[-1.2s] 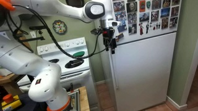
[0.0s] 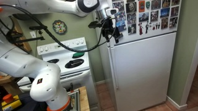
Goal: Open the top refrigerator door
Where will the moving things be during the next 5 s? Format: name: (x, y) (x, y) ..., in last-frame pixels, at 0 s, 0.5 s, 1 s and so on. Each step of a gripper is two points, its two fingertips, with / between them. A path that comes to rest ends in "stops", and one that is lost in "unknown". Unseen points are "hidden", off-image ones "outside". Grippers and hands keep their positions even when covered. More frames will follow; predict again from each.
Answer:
gripper: (117, 43)/(109, 42) (117, 37)/(107, 37) (117, 35)/(107, 36) (118, 31)/(107, 33) (116, 28)/(106, 30) (115, 27)/(104, 29) (115, 27)/(105, 29) (113, 28)/(108, 29) (111, 28)/(108, 29) (112, 28)/(108, 29) (118, 29)/(114, 30)

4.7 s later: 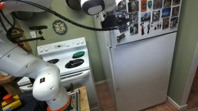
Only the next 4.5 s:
gripper: (113, 28)/(110, 29) (120, 29)/(116, 30) (124, 22)/(115, 25) (129, 18)/(116, 24) (130, 17)/(117, 23) (132, 15)/(118, 22) (125, 15)/(111, 21) (110, 20)/(97, 23) (104, 21)/(92, 24) (100, 24)/(88, 26)

